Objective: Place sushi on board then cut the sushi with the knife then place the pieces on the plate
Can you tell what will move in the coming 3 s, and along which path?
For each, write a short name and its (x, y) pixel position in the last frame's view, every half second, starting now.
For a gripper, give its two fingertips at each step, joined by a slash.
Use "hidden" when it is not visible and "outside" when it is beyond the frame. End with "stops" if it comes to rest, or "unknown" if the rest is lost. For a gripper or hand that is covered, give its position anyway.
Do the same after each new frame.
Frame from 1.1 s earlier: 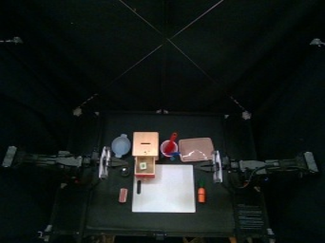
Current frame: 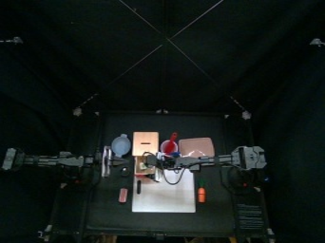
right gripper: (146, 164)/(145, 176) (142, 162)/(142, 174) (143, 164)/(143, 169) (144, 162)/(144, 167) (154, 164)/(153, 169) (167, 166)/(164, 171) (173, 169)/(168, 171)

